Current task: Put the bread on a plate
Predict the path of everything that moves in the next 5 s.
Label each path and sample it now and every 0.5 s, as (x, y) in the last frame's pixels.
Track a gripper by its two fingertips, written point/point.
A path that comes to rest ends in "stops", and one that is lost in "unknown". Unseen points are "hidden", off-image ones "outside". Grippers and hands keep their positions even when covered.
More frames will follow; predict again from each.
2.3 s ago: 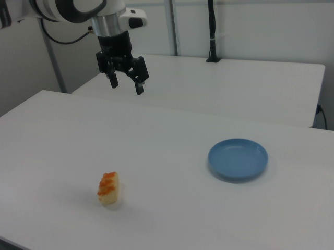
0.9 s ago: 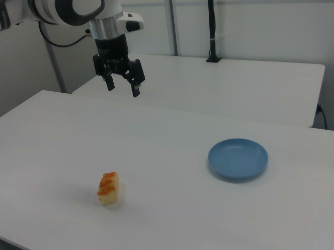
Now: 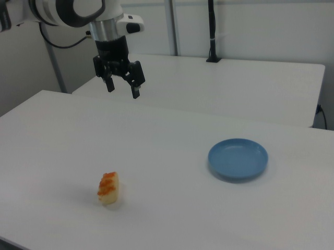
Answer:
bread with orange topping: (109, 188) (109, 188) (109, 188) (109, 188) (109, 188) (109, 188) (109, 188) (110, 186) (114, 180) (148, 165) (183, 150)
gripper: (135, 97)/(112, 91) (139, 98)/(114, 93) (119, 114)/(92, 109) (114, 147)/(85, 144) (120, 166)/(90, 166) (121, 174)/(93, 175) (121, 182)/(95, 183) (116, 188)/(99, 188) (119, 179)/(110, 180) (154, 149)/(146, 148) (188, 142)/(181, 140)

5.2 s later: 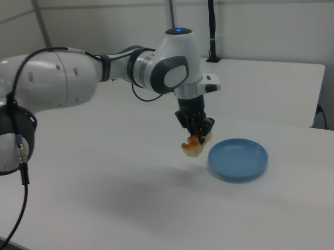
bread with orange topping: (197, 144) (220, 146) (231, 150) (236, 156) (240, 161) (244, 165) stops
gripper: (201, 142)/(194, 140) (225, 141)/(219, 138) (238, 156)/(233, 151) (241, 159)/(235, 153) (244, 161)/(232, 148) (244, 152)/(232, 139) (198, 121)/(185, 108) (130, 86)/(117, 77) (130, 94)/(110, 88) (134, 97)/(112, 92) (134, 100)/(112, 95)

